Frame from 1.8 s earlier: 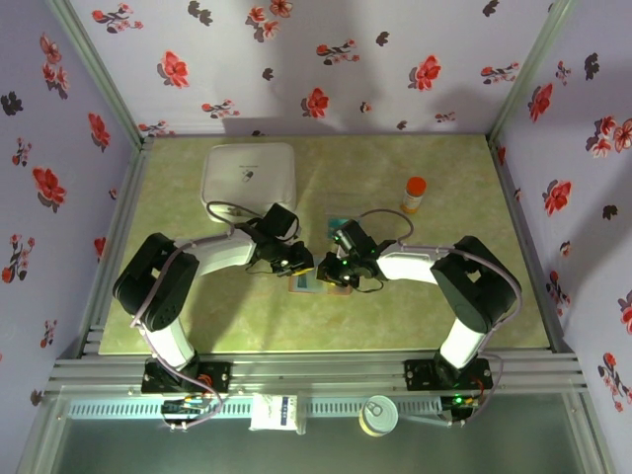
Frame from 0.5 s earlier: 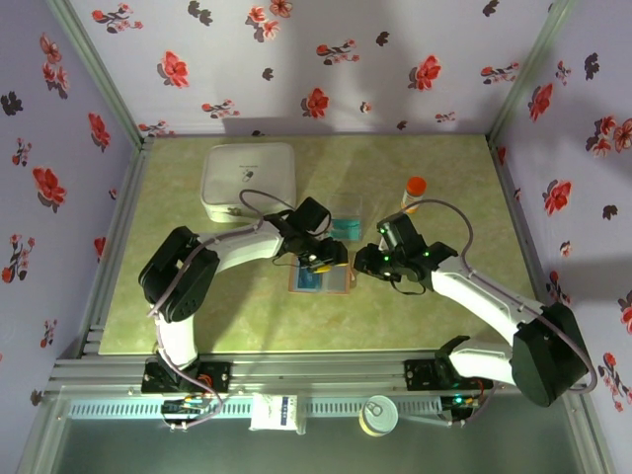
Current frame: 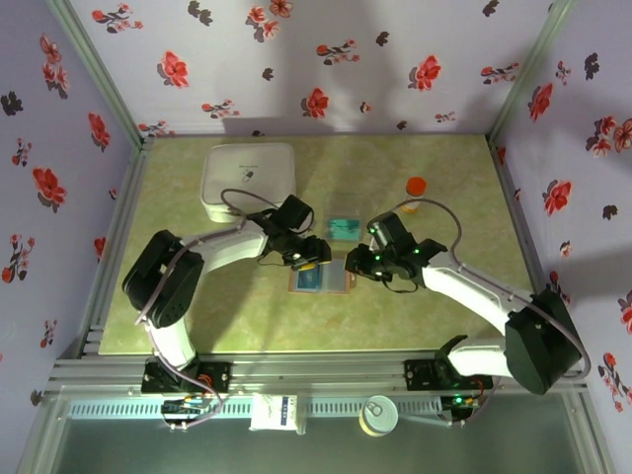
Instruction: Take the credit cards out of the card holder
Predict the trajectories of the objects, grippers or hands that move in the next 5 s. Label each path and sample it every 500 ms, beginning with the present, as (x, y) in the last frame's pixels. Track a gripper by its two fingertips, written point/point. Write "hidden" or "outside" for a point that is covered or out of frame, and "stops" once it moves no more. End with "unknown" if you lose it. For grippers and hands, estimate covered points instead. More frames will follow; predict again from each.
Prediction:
robot's left gripper: (314, 265)/(328, 260) (295, 275)/(305, 272) (296, 277)/(304, 274) (296, 281)/(303, 279) (296, 276)/(302, 274) (296, 268)/(300, 267) (298, 271)/(301, 270) (296, 274)/(298, 273) (292, 274)/(295, 273) (294, 263)/(296, 263) (306, 269)/(306, 269)
robot's right gripper: (348, 266)/(356, 268) (327, 266)/(334, 268) (320, 265)/(328, 267) (319, 266)/(326, 269) (318, 265)/(325, 267) (314, 266)/(321, 268) (313, 267)/(319, 269) (313, 270)/(319, 271) (318, 268)/(325, 269) (319, 262)/(326, 264) (319, 261)/(325, 263)

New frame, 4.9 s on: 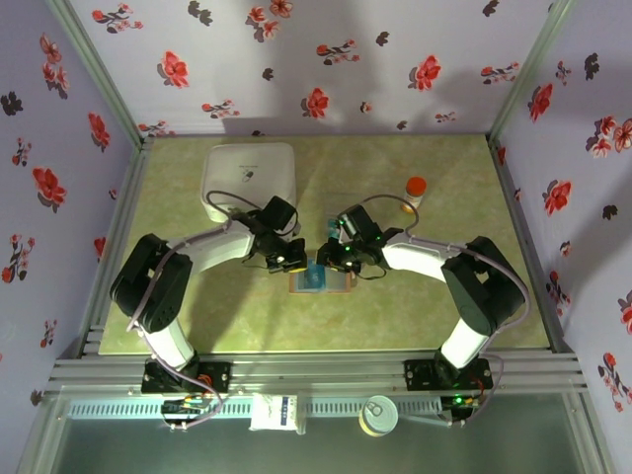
blue credit card: (315, 275) (315, 275) (315, 275) (316, 274) (319, 273) (327, 270) (338, 260) (346, 229) (346, 213) stops
robot's left gripper: (305, 268)/(305, 268) (303, 270)/(303, 270) (303, 273)/(303, 273) (303, 272)/(303, 272) (303, 272)/(303, 272) (302, 272)/(302, 272) (299, 269)/(302, 268) (287, 263)/(291, 261) (280, 265)/(284, 263) stops
robot's right gripper: (319, 261)/(326, 263) (320, 265)/(326, 268) (320, 268)/(326, 271) (319, 270)/(323, 271) (323, 270)/(325, 272) (334, 268)/(335, 268) (341, 253)/(341, 253) (348, 222)/(348, 221) (346, 208)/(346, 208) (342, 200)/(342, 199) (342, 210)/(342, 210)

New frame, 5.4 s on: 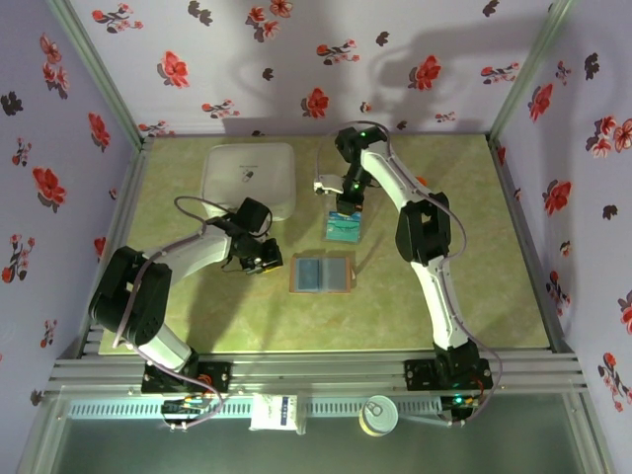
robot's left gripper: (275, 266)/(279, 265) (275, 267)/(279, 266) (276, 267)/(280, 265) (277, 267)/(280, 266) (278, 266)/(281, 264) (280, 267)/(282, 267) (291, 276)/(291, 276) stops
robot's right gripper: (341, 216)/(341, 216) (342, 213)/(343, 209) (346, 205)/(346, 204) (347, 212)/(347, 211) (346, 204)/(348, 201) (331, 229)/(336, 227) (318, 259)/(324, 260) (307, 269)/(316, 271) (308, 271)/(316, 272) (316, 272)/(323, 273) (320, 276)/(324, 277)

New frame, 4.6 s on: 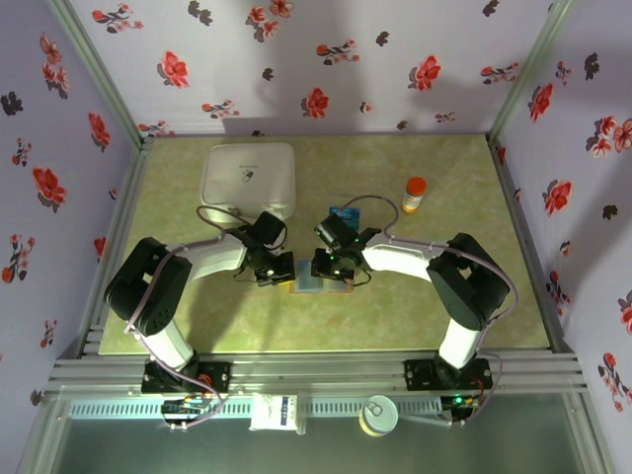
robot's left gripper: (292, 280)/(292, 280) (290, 278)/(290, 278) (289, 280)/(289, 280) (289, 279)/(289, 279) (288, 279)/(288, 279) (286, 275)/(286, 274) (296, 266)/(301, 264) (298, 272)/(304, 270) (303, 271)/(307, 269) (315, 271)/(319, 269) (333, 267)/(338, 265)
robot's right gripper: (316, 272)/(324, 274) (319, 276)/(324, 276) (311, 271)/(315, 272) (309, 272)/(314, 274) (315, 272)/(320, 274) (316, 273)/(321, 274) (316, 273)/(321, 274) (316, 274)/(321, 275) (317, 270)/(324, 272) (332, 267)/(339, 269) (348, 269)/(355, 272)

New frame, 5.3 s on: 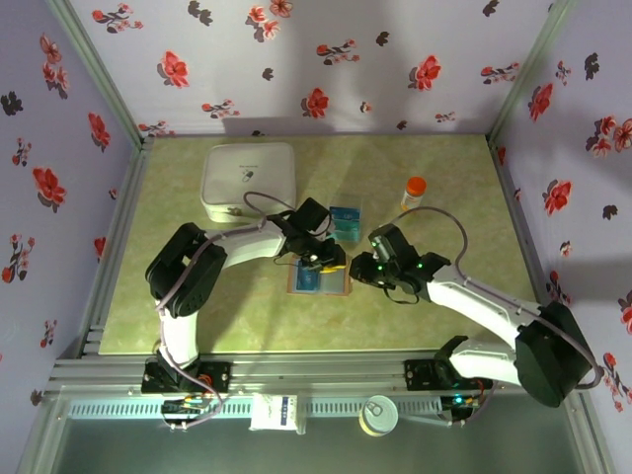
robot's left gripper: (337, 269)/(344, 266) (328, 269)/(335, 266) (299, 269)/(305, 267) (293, 275)/(298, 273) (291, 281)/(296, 279) (295, 273)/(298, 271) (296, 271)/(299, 269) (295, 275)/(298, 275) stops
robot's right gripper: (354, 269)/(362, 272) (350, 275)/(357, 278) (320, 265)/(328, 266) (321, 274)/(328, 275) (321, 276)/(329, 277) (317, 271)/(325, 272) (316, 270)/(323, 271) (312, 270)/(319, 271) (311, 272)/(318, 273) (314, 271)/(321, 272) (316, 272)/(323, 273)

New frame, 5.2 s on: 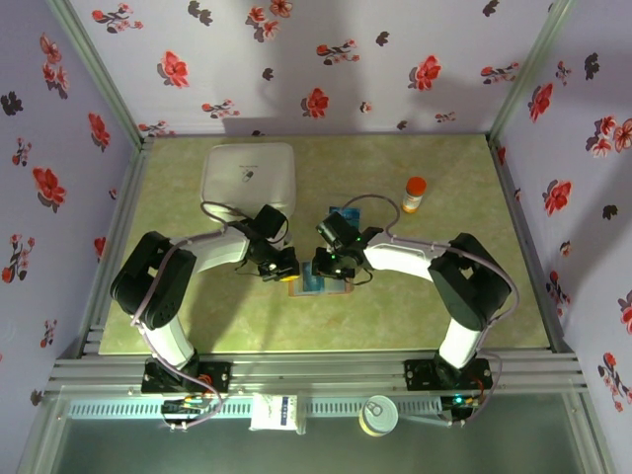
blue credit card: (313, 276) (313, 276) (313, 276) (312, 276) (311, 276) (312, 276) (320, 274) (330, 265) (335, 240) (343, 226) (345, 208)
robot's left gripper: (295, 276)/(297, 276) (293, 274)/(295, 273) (302, 274)/(302, 274) (301, 277)/(301, 277) (301, 277)/(301, 277) (301, 277)/(301, 277) (301, 277)/(301, 277) (300, 277)/(300, 277) (294, 273)/(298, 272) (285, 272)/(293, 271) (280, 268)/(292, 265)
robot's right gripper: (317, 272)/(324, 273) (318, 266)/(325, 267) (317, 267)/(324, 268) (318, 272)/(325, 273) (317, 274)/(322, 276) (316, 274)/(319, 275) (325, 271)/(327, 272) (334, 261)/(335, 262) (340, 238)/(340, 237) (342, 223)/(342, 223) (347, 207)/(347, 206)

